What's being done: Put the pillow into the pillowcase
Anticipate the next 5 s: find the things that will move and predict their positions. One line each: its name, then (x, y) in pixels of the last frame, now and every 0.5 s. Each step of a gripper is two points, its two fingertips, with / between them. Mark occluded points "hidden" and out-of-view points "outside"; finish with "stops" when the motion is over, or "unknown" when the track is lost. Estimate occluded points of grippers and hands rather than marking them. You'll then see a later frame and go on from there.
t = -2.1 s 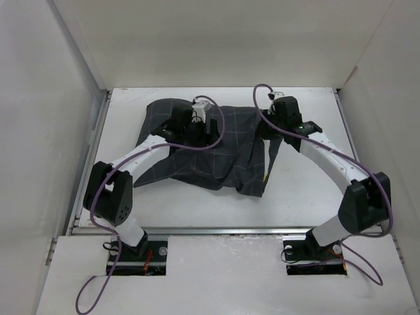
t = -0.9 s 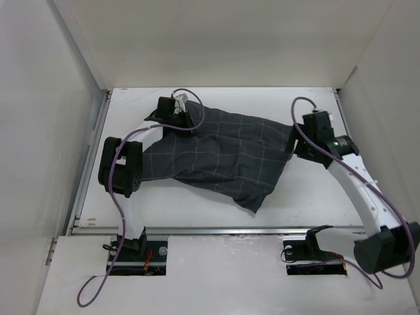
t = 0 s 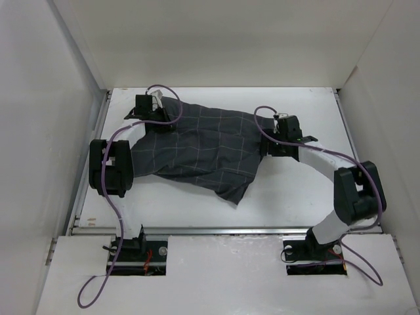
dark checked pillowcase: (202, 146) (198, 142) (218, 148) (216, 156) (216, 156) (216, 156) (215, 156) (213, 156) (212, 154) (210, 149) (208, 144)
robot's left gripper: (174, 128)/(174, 128) (173, 127)/(174, 127) (175, 123)/(176, 123) (174, 123)/(175, 122) (186, 122)/(187, 121) (215, 137)/(216, 137) (238, 164)/(243, 167) (265, 191)/(273, 201) (257, 184)/(258, 184) (250, 154)/(250, 154) (249, 159)/(250, 159)
robot's right gripper: (260, 152)/(274, 152) (257, 134)/(257, 134) (292, 129)/(295, 129) (293, 161)/(309, 165) (278, 198)/(289, 202) (259, 178)/(267, 179) (259, 166)/(270, 168) (296, 157)/(314, 168) (290, 166)/(307, 173) (261, 182)/(270, 181) (256, 167)/(265, 166)

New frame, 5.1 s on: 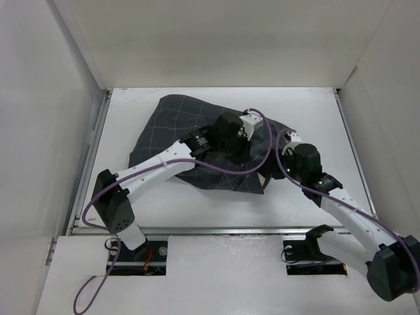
robot's left gripper: (249, 159)/(250, 159) (249, 158)/(249, 158) (249, 157)/(250, 158) (248, 153)/(248, 153) (222, 143)/(243, 151) (195, 139)/(215, 141) (196, 143)/(215, 144) (194, 142)/(206, 141) (176, 130)/(186, 126) (155, 122)/(167, 116) (147, 126)/(166, 118)
robot's right gripper: (254, 167)/(264, 167) (255, 166)/(264, 166) (243, 165)/(250, 164) (240, 158)/(244, 156) (256, 153)/(256, 153) (249, 171)/(251, 171) (224, 155)/(228, 154) (254, 161)/(254, 161) (281, 181)/(290, 183) (266, 166)/(279, 165) (253, 194)/(263, 191)

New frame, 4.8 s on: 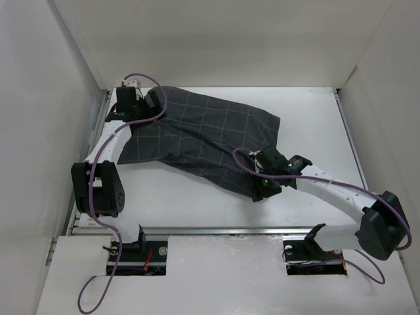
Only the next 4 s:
dark checked pillowcase: (202, 138) (203, 137) (216, 133) (219, 133) (219, 133) (218, 133) (215, 136) stops
robot's left gripper: (146, 122)/(166, 114) (148, 135)/(167, 127) (139, 141)/(158, 131) (140, 147)/(158, 135) (147, 173)/(162, 160) (145, 140)/(146, 140) (128, 158)/(129, 157) (95, 148)/(109, 126) unknown
robot's right gripper: (253, 200)/(263, 196) (255, 183)/(255, 183) (286, 160)/(294, 163) (280, 144)/(299, 149) (275, 161)/(293, 165) (281, 148)/(281, 148) (280, 169)/(283, 170) (290, 125)/(312, 132) unknown

